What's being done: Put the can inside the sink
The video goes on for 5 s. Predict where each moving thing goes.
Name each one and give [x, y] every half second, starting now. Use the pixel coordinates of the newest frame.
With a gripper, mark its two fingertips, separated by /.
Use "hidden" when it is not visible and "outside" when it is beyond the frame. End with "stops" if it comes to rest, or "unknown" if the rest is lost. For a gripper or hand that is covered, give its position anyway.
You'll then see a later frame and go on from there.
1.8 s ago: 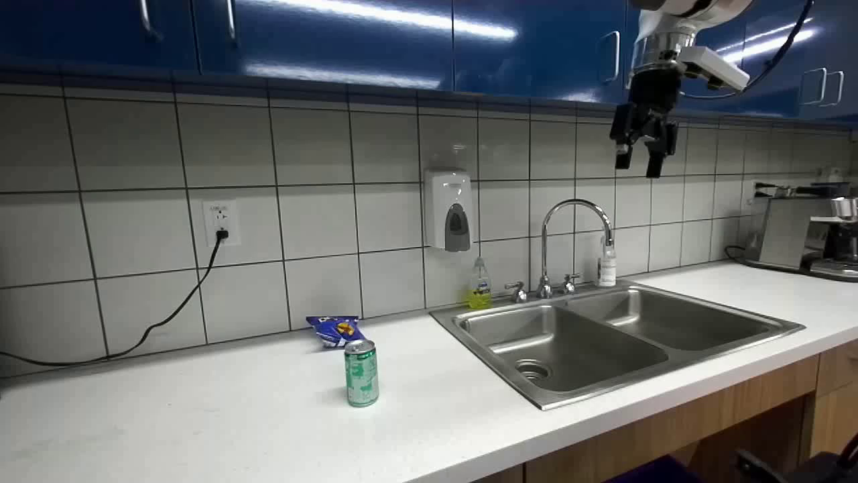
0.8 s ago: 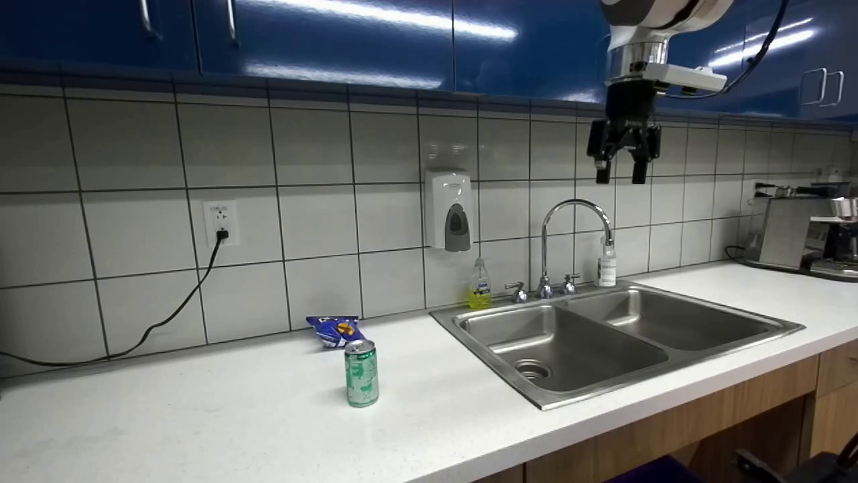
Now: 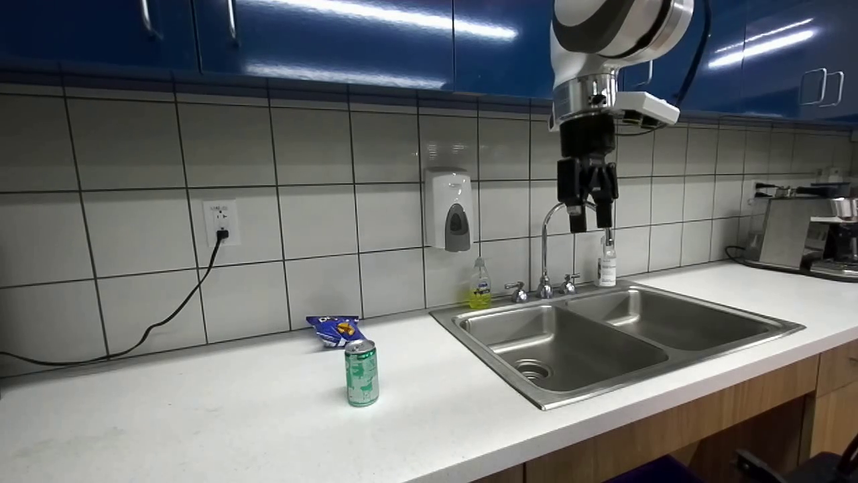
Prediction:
gripper: [602, 227]/[580, 232] [572, 254]/[556, 258] [535, 286]/[521, 292] [498, 302]/[483, 310] [465, 311]/[449, 321] [429, 331]/[412, 342] [400, 345]/[382, 358] [380, 346]/[360, 359] stops

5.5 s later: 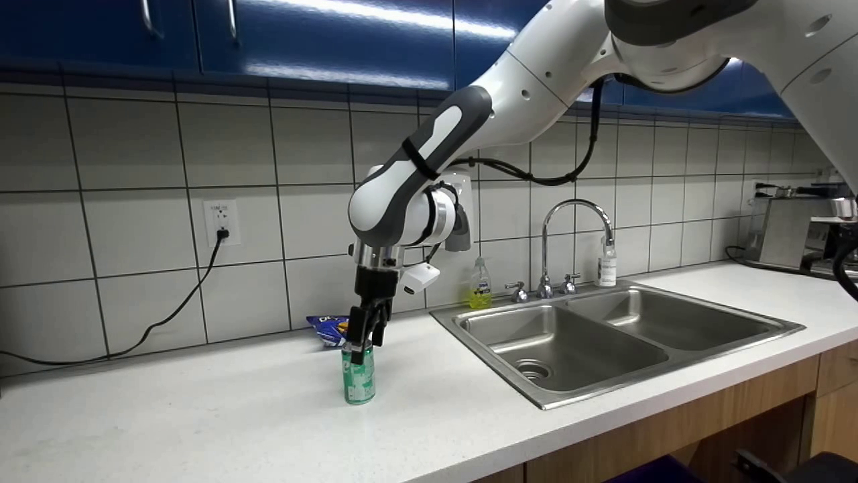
green soda can: [358, 372] [357, 372] [357, 373] [364, 352] [372, 331] [386, 312] [429, 302] [471, 293] [508, 290] [538, 296] [557, 310]
gripper: [375, 344]/[359, 361] [370, 346]/[355, 364] [366, 353]/[355, 366] [366, 352]/[355, 365] [372, 329]/[360, 340] [393, 295]/[381, 304] [438, 280]/[425, 287] [480, 277]/[466, 283] [520, 276]/[505, 281] [553, 281]/[536, 285] [568, 300]/[550, 302]

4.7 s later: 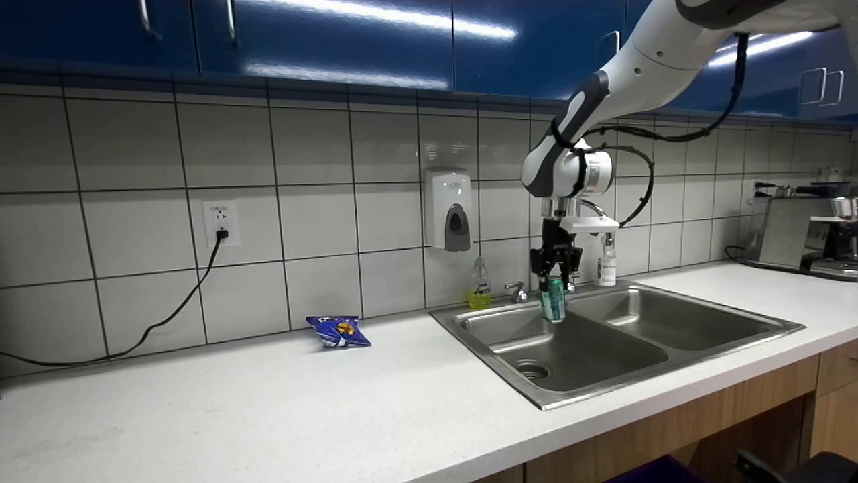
green soda can: [552, 299] [561, 319] [570, 339] [574, 353] [576, 363] stops
gripper: [562, 288]/[545, 291] [572, 308]/[554, 310] [580, 328]/[562, 330] [585, 349]/[566, 351] [587, 351]/[567, 352] [587, 355]/[568, 357] [588, 360]/[568, 362] [588, 360]/[564, 363] [588, 344]/[560, 348] [585, 323]/[558, 326] [589, 316]/[565, 321]

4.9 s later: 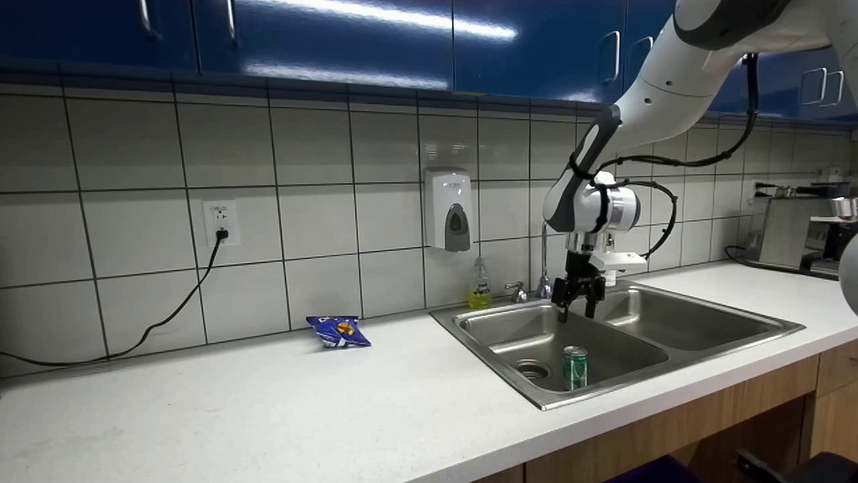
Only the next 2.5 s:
gripper: [588, 317]/[564, 322] [595, 307]/[573, 312] [606, 293]/[582, 297] [617, 284]/[593, 287] [626, 272]/[601, 274] [627, 273]/[602, 274]

